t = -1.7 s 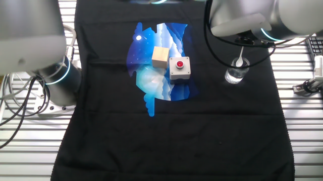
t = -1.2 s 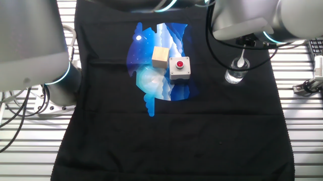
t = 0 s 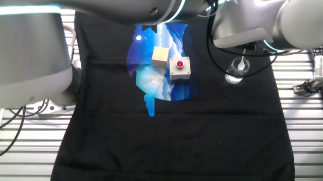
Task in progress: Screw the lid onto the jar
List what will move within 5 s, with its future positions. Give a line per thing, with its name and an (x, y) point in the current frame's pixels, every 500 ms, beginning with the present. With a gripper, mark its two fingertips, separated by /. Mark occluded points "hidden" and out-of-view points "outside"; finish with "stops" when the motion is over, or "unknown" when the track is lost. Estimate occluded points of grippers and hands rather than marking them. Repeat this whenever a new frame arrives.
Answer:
gripper: (245, 40)/(251, 41) (245, 41)/(250, 42) (244, 42)/(250, 43) (244, 43)/(250, 44) (244, 44)/(250, 45) (244, 45)/(249, 46) (243, 46)/(249, 47) (243, 47)/(249, 48) stops

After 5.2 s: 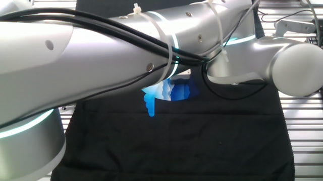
gripper: (242, 49)/(248, 50) (242, 49)/(248, 50) (241, 49)/(249, 51) (241, 48)/(250, 50) (241, 47)/(251, 49) (243, 42)/(253, 45) (246, 37)/(256, 39) (248, 33)/(258, 36) (249, 34)/(260, 38) (247, 39)/(256, 42) (245, 43)/(250, 45)

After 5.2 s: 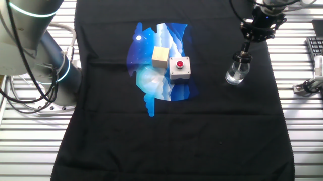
gripper: (244, 44)/(248, 46) (244, 43)/(248, 45) (245, 41)/(248, 42) (244, 38)/(247, 40) (241, 37)/(243, 39) (237, 37)/(240, 38) (235, 35)/(238, 36) stops

